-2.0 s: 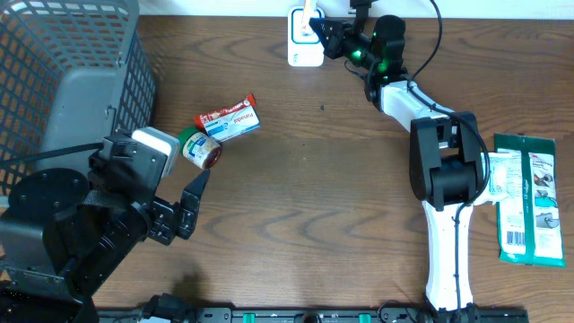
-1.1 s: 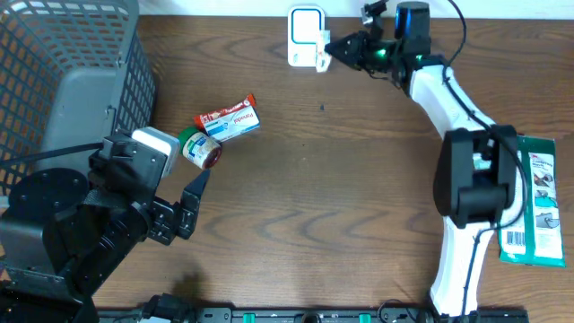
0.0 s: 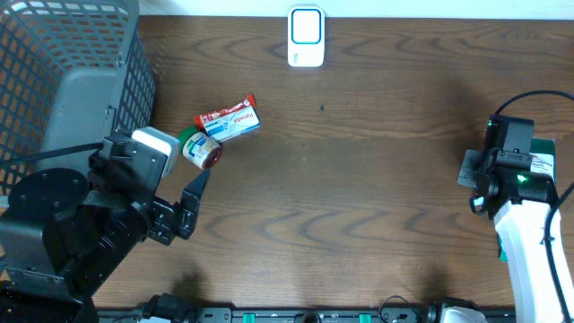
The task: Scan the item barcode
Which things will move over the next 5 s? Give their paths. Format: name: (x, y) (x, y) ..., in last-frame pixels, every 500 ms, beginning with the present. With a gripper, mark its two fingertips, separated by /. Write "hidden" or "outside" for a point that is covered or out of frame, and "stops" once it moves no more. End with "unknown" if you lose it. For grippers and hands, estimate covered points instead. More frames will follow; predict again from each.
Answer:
jar with green lid: (199, 148) (199, 148) (199, 148) (199, 148) (199, 148) (199, 148) (196, 150) (192, 150) (249, 143) (321, 138) (332, 143)
robot's right gripper: (490, 167)/(490, 167) (479, 160)/(510, 167) (381, 108)/(411, 96) (255, 112)/(273, 88) (196, 123)/(210, 98) (194, 144)/(207, 121) (193, 159)/(204, 140) (193, 159)/(203, 145) (211, 83)/(212, 80) (291, 31)/(292, 48) (285, 79)/(316, 77)

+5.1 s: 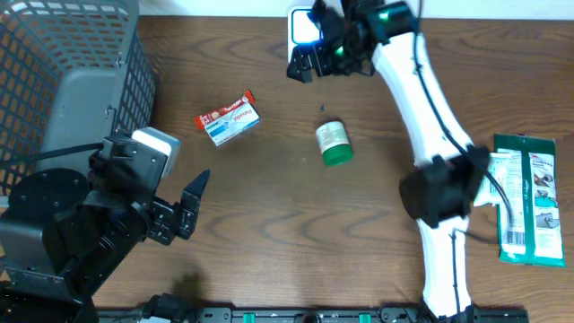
jar with green lid: (334, 143) (334, 143) (334, 143) (335, 142) (337, 141) (339, 140) (332, 141) (327, 131) (327, 100) (325, 80) (324, 62)
robot's right gripper: (291, 74)/(328, 67) (323, 120)/(369, 110) (335, 135)/(370, 134) (334, 142)/(361, 137) (332, 137)/(355, 132) (328, 141)/(341, 139) (324, 141)/(335, 141) (323, 127)/(328, 128) (326, 91)/(325, 102) (323, 64)/(321, 76) (314, 61)/(312, 75)

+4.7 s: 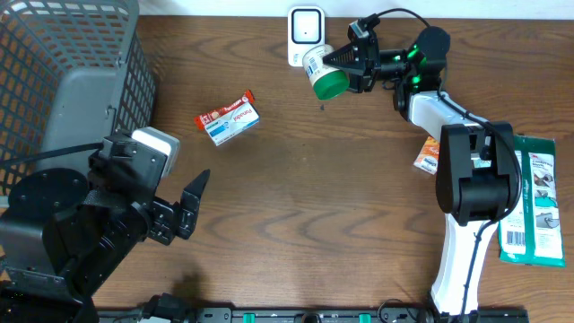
jar with green lid: (325, 72) (324, 55) (318, 48) (309, 54) hidden hidden hidden hidden hidden hidden (341, 84)
robot's right gripper: (323, 63)/(321, 76) (312, 51)/(308, 62) (325, 37)/(318, 49) (277, 73)/(282, 85) (296, 38)/(320, 29) (303, 38)/(307, 11) (308, 42)/(307, 17) (307, 34)/(313, 10) (302, 41)/(307, 17) (321, 61)/(337, 42) (352, 69)/(352, 69)

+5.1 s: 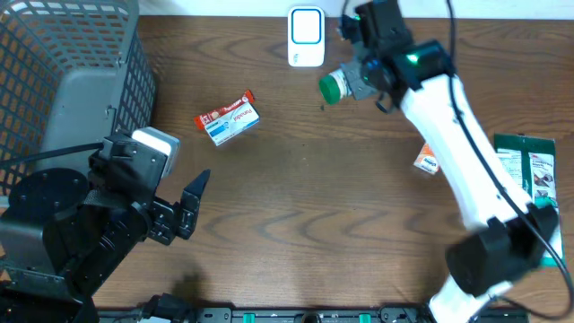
jar with green lid: (341, 84) (342, 85) (341, 79) (341, 81) (341, 85) (341, 88) (340, 95) (448, 94) (476, 133) (470, 146) (466, 147)
robot's right gripper: (365, 69)/(365, 69) (337, 92)/(378, 86) (329, 87)/(367, 74) (345, 93)/(361, 53) (340, 98)/(348, 57) (334, 105)/(341, 69) (334, 102)/(343, 81) (426, 81)/(456, 70) (470, 141)/(498, 146) (461, 147)/(488, 153) (473, 106)/(515, 112)

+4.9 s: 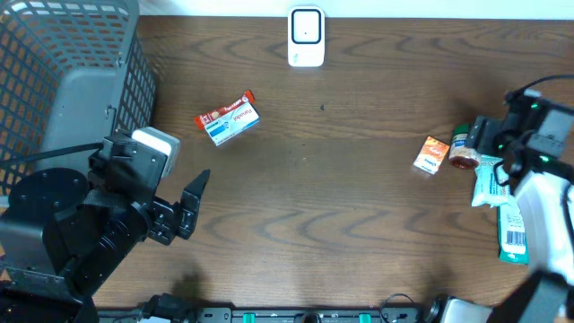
white and blue Panadol box: (232, 124) (232, 124) (232, 124) (232, 124) (232, 124) (232, 124) (234, 130) (237, 138) (233, 106) (227, 69) (225, 58)
robot's right gripper: (474, 120)/(515, 129) (301, 129)/(337, 98) (237, 123)/(261, 89) (233, 139)/(235, 99) (241, 149)/(230, 111) (234, 151)/(225, 114) (241, 158)/(237, 130) (240, 149)/(240, 133) (224, 136)/(229, 124) (228, 67)/(228, 67) (223, 54)/(222, 58)

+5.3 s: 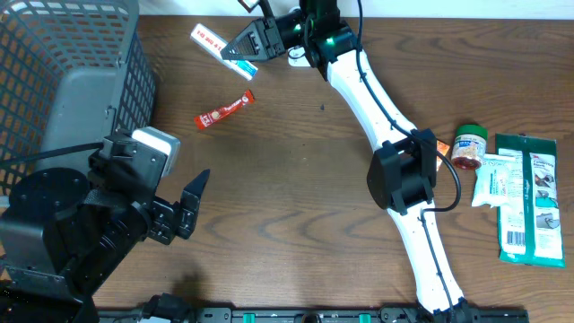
white and blue Panadol box: (223, 52) (219, 69) hidden (274, 63) (268, 69) (260, 78) (255, 88) (253, 98) (252, 108) (268, 85) (291, 50)
robot's right gripper: (223, 56)/(222, 57) (207, 67)/(215, 67) (255, 100)/(269, 96) (271, 76)/(282, 68) (271, 86)/(273, 78) (265, 78)/(266, 70) (254, 111)/(252, 103) (246, 120)/(245, 112) (249, 118)/(248, 110) (293, 58)/(306, 48) (297, 24)/(306, 19)

